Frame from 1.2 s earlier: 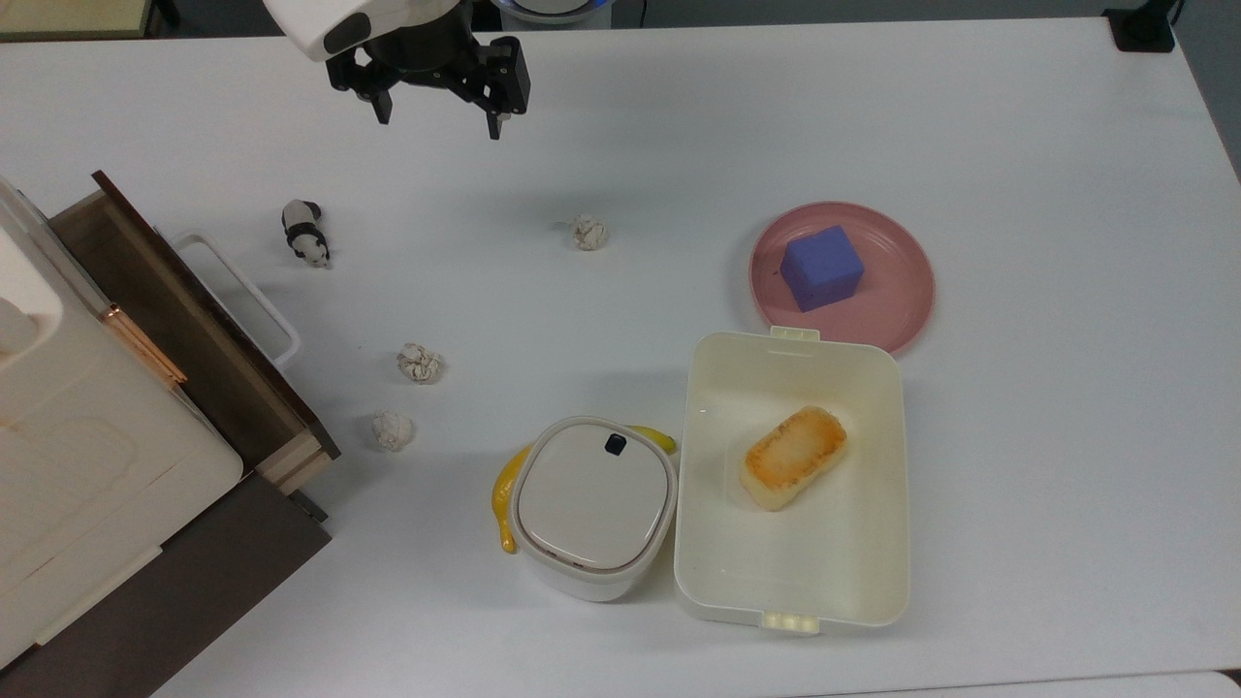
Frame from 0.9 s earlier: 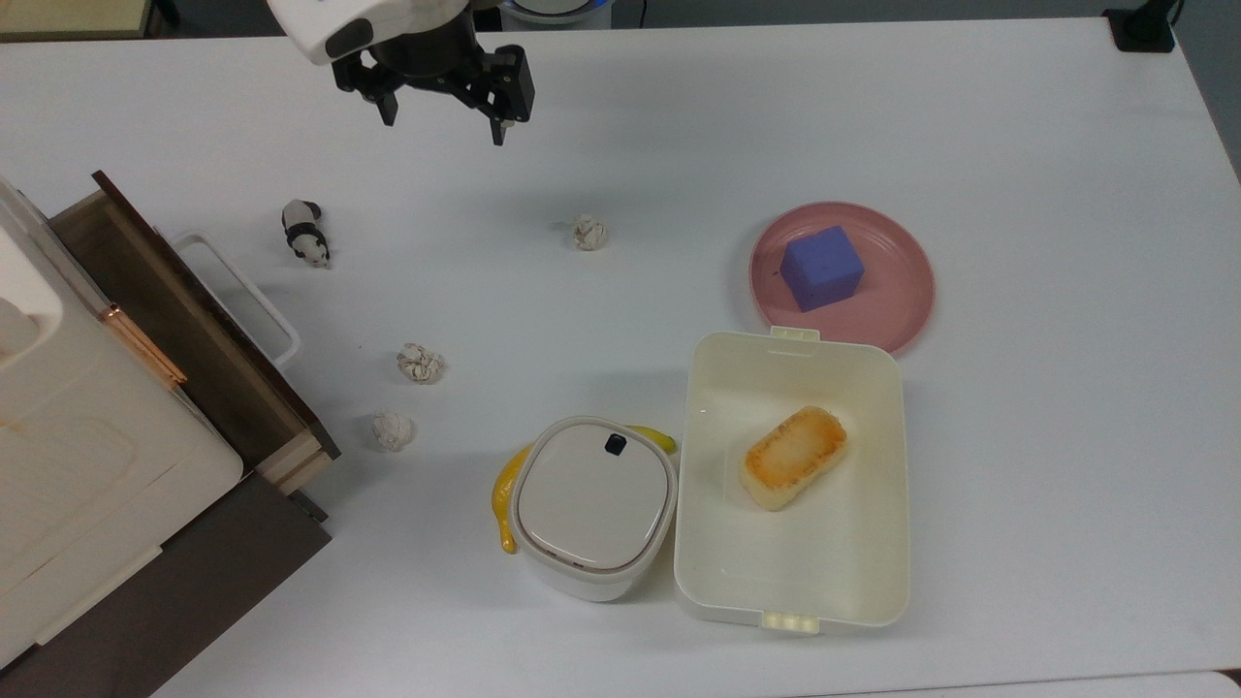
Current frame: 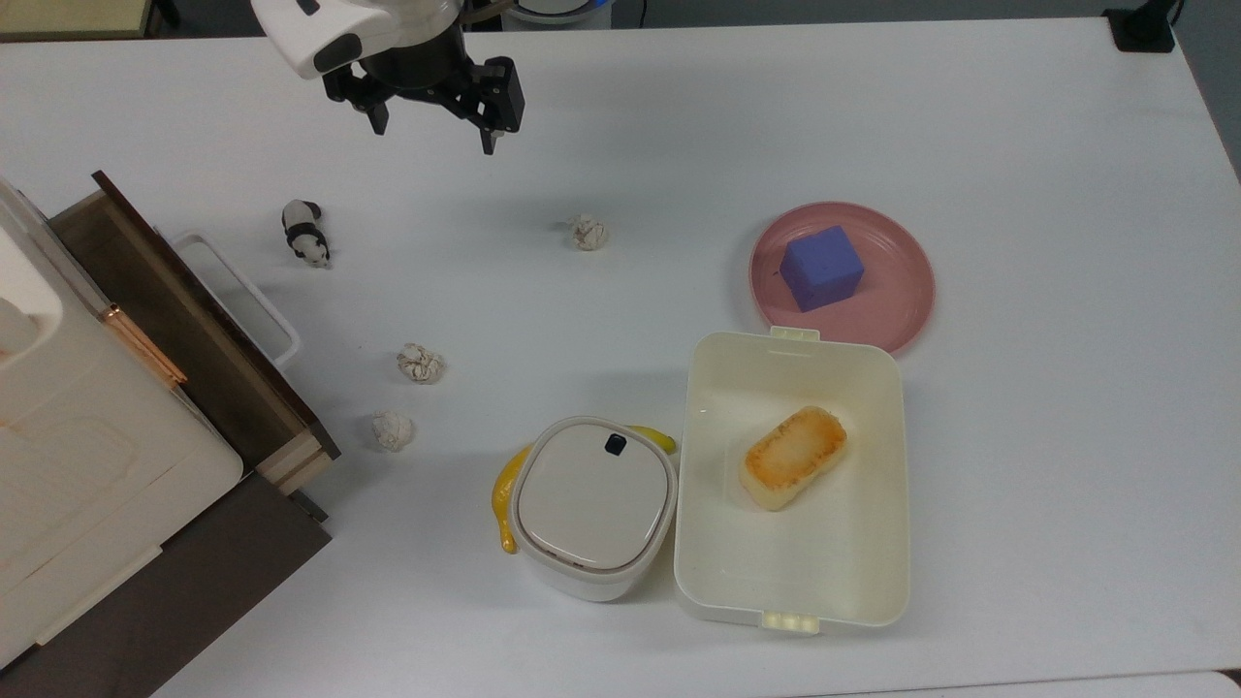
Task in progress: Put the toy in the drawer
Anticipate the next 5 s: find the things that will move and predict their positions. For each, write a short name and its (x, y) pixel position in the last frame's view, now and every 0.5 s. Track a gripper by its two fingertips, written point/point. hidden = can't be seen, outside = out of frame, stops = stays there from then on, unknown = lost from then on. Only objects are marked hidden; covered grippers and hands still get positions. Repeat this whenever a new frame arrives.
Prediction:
toy panda: (306, 233) (306, 233) (306, 233) (306, 233) (310, 232) (313, 230) (303, 229) (246, 234) (128, 250) (140, 276) (122, 284)
gripper: (386, 128)/(485, 144) (364, 147)/(466, 163) (310, 208)/(407, 212) (316, 249)/(404, 245) (290, 245)/(372, 233) (305, 254)/(354, 243) (295, 250)/(333, 242) (227, 256)/(275, 247) (96, 274)/(153, 272) (90, 290)/(198, 283) (118, 290)/(243, 298)

